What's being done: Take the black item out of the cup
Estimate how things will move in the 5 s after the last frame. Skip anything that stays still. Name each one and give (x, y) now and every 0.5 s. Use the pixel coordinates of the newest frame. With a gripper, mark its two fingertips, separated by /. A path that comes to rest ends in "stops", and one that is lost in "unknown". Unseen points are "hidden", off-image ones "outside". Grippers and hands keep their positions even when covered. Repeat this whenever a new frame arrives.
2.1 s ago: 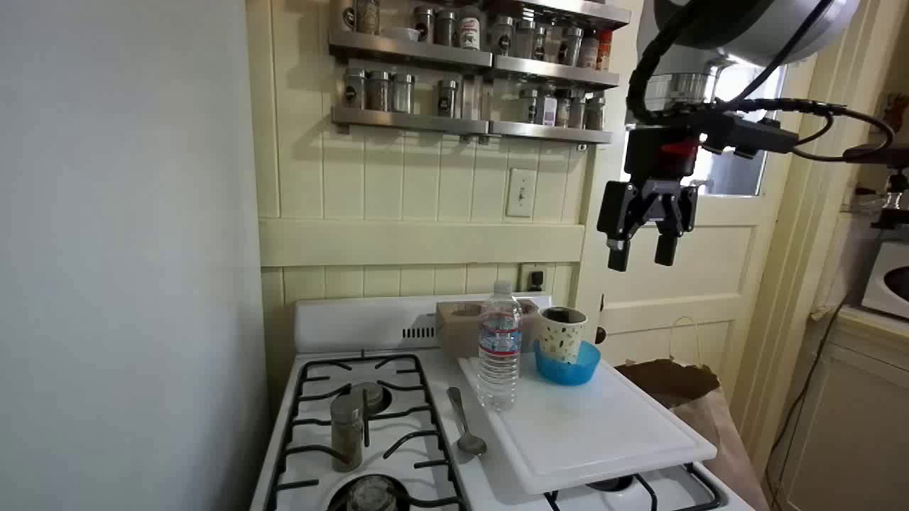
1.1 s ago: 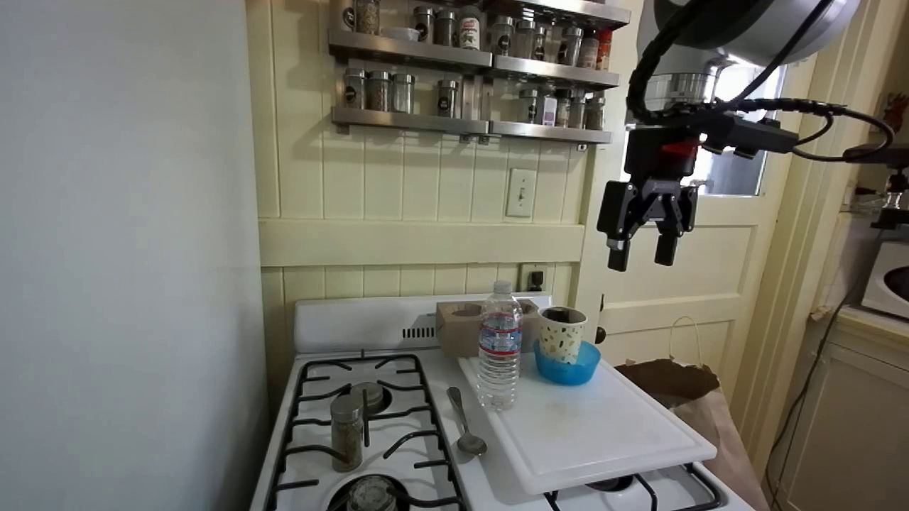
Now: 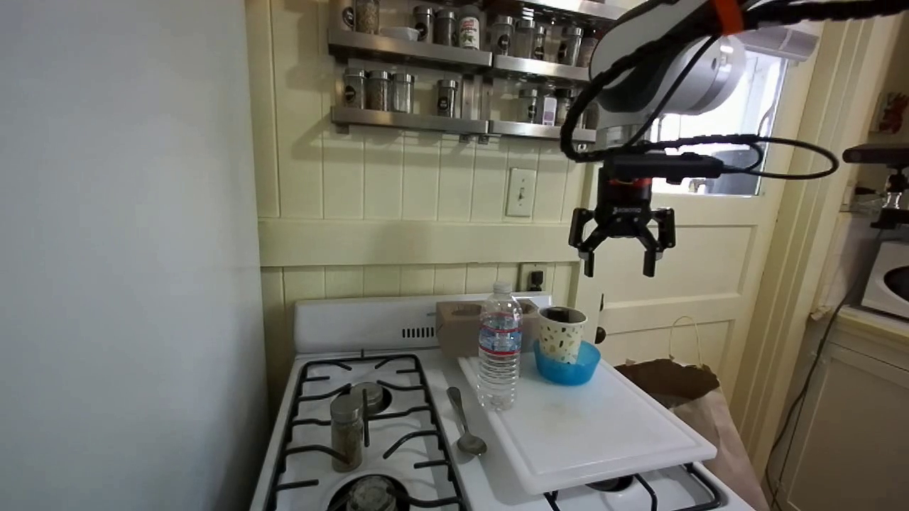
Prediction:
gripper: (649, 276)/(593, 277) (634, 277)/(581, 277) (615, 275)/(566, 275) (573, 274)/(526, 266) (582, 274)/(533, 264) (577, 301)/(530, 293) (572, 311)/(536, 304) (571, 317)/(538, 311) (572, 314)/(541, 308) (571, 305)/(540, 298) (569, 306)/(539, 300)

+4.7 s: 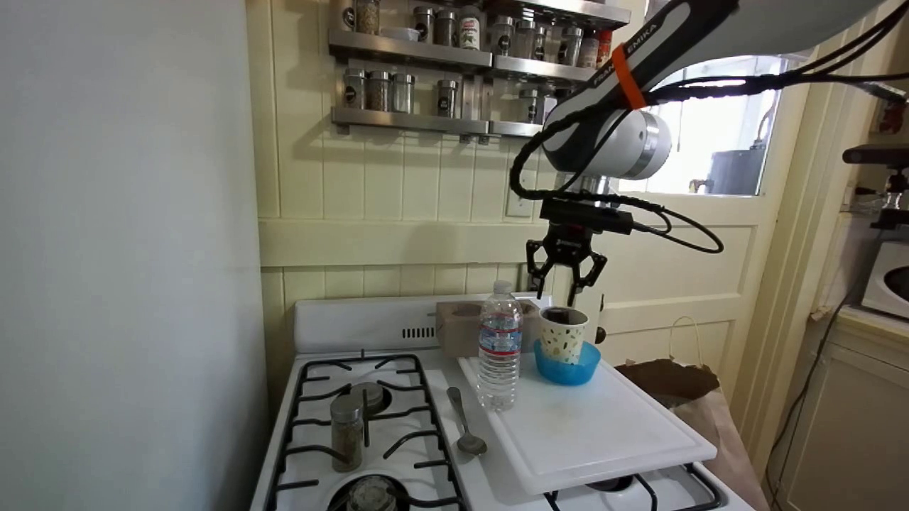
gripper: (569, 305)/(541, 299) (568, 310)/(540, 304) (578, 317)/(550, 311) (578, 318)/(549, 312) (582, 323)/(558, 318) (581, 325)/(561, 321) (571, 315)/(570, 315) (583, 318)/(561, 313) (596, 320)/(551, 311) (582, 320)/(560, 316) (592, 320)/(556, 313)

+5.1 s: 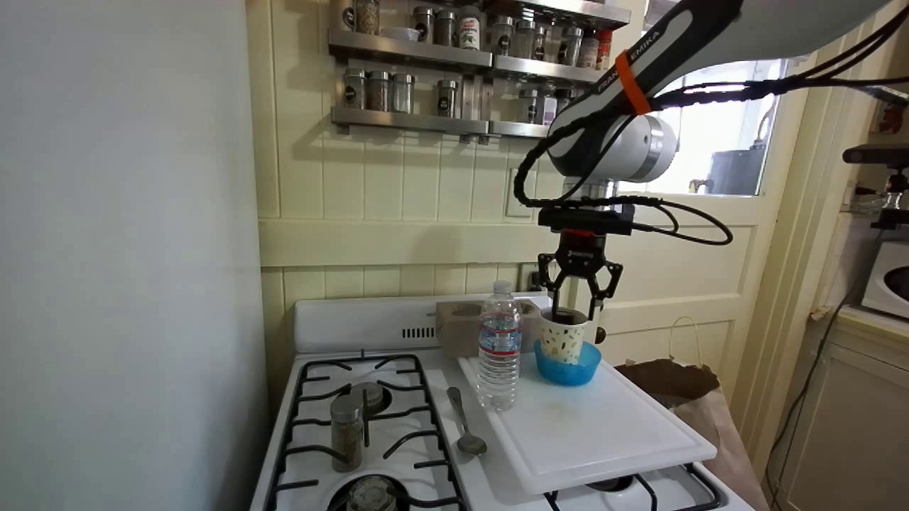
black cylinder: (561, 338) (558, 337) (554, 335) (554, 335) (554, 335) (554, 335) (555, 334) (561, 326) (574, 302) (587, 279) (594, 257)
gripper: (590, 319)/(557, 313) (585, 314)/(559, 310) (582, 308)/(555, 302) (574, 307)/(549, 302) (569, 311)/(545, 306) (568, 320)/(544, 316) (573, 321)/(546, 317) (575, 318)/(550, 317) (568, 310)/(546, 310) (578, 274)/(555, 274) (615, 228)/(588, 231)

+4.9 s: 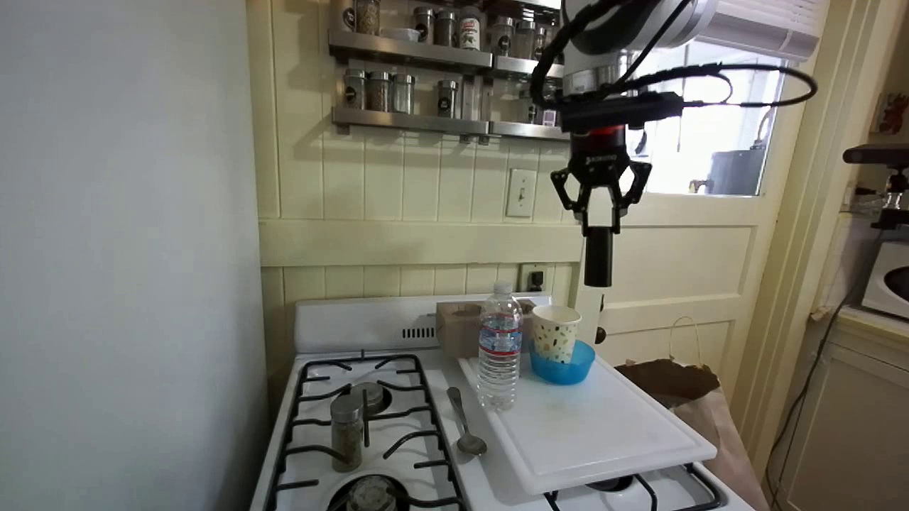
black cylinder: (598, 257) (574, 259) (575, 264) (536, 285) (520, 308) (554, 354) (578, 374) (583, 378) (599, 387) (601, 382) (595, 368)
gripper: (615, 233)/(588, 236) (592, 232)/(563, 235) (592, 237)/(563, 240) (561, 268)/(531, 269) (540, 284)/(510, 278) (575, 330)/(541, 323) (609, 351)/(573, 346) (609, 351)/(573, 346) (616, 351)/(580, 347) (655, 381)/(618, 377) (635, 357)/(602, 352)

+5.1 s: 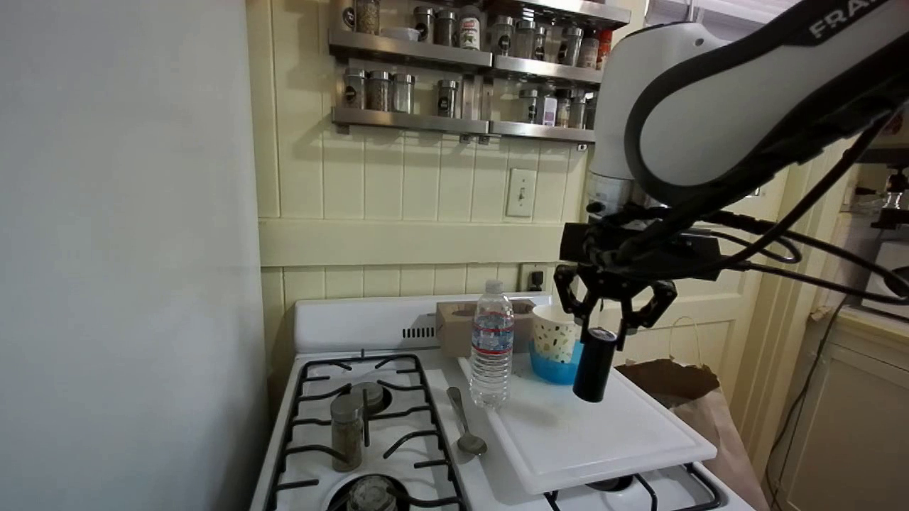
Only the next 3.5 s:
black cylinder: (594, 365) (584, 366) (588, 382) (591, 396) (590, 402) stops
gripper: (617, 346)/(586, 340) (607, 346)/(576, 340) (609, 362)/(578, 357) (611, 378)/(580, 372) (609, 382)/(578, 377) (609, 382)/(579, 378) (623, 379)/(561, 370) (643, 356)/(574, 352)

